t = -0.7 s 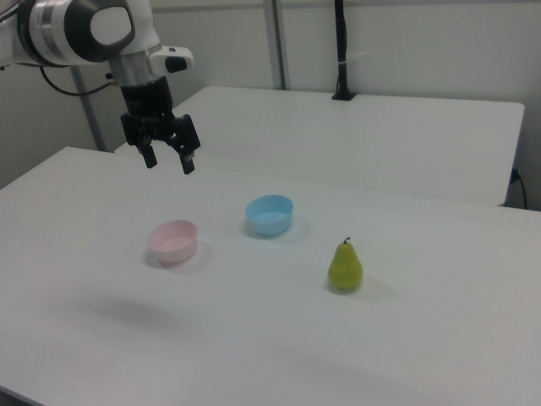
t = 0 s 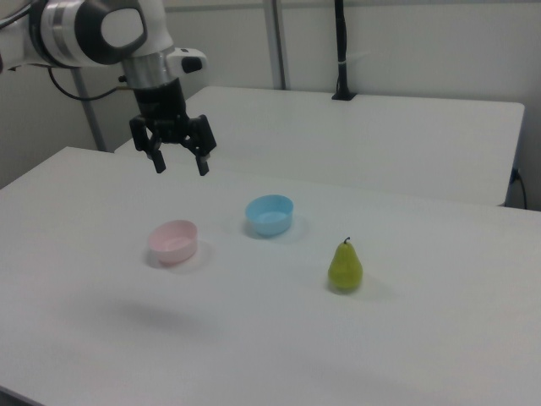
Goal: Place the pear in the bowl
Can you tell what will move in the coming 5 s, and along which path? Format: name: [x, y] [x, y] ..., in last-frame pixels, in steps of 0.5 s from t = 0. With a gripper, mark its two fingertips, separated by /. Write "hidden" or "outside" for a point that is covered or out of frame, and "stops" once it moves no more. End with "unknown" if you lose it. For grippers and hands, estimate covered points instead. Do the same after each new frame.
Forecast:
green pear: [345, 268] [345, 268] [345, 268] [344, 268] [343, 264] [342, 257] [336, 248] [290, 216] [239, 200] [196, 201] [180, 212]
gripper: [204, 174]/[165, 172] [279, 201]/[237, 199] [332, 240]/[293, 235] [354, 255]/[315, 250] [361, 263]/[327, 259] [361, 264]/[336, 260] [358, 249]/[333, 246] [313, 212]/[288, 210] [257, 199]/[236, 196] [213, 202]/[195, 197] [190, 215]/[174, 209]

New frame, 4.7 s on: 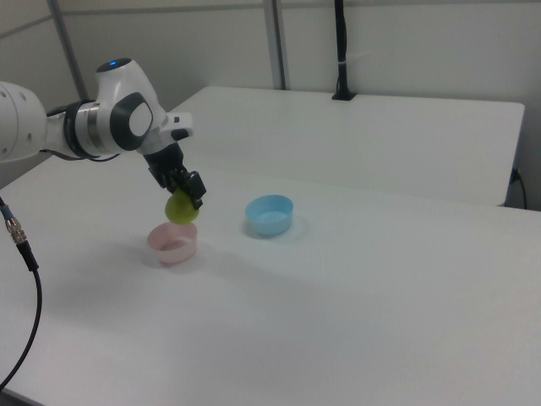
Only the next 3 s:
green pear: [182, 206] [178, 216] [175, 227] [173, 235] stops
gripper: [200, 208]/[183, 202] [186, 218]/[171, 212] [188, 230]/[173, 224] [190, 234]/[175, 228] [187, 226]/[165, 219] [197, 189]/[174, 183] [189, 173]/[158, 170]

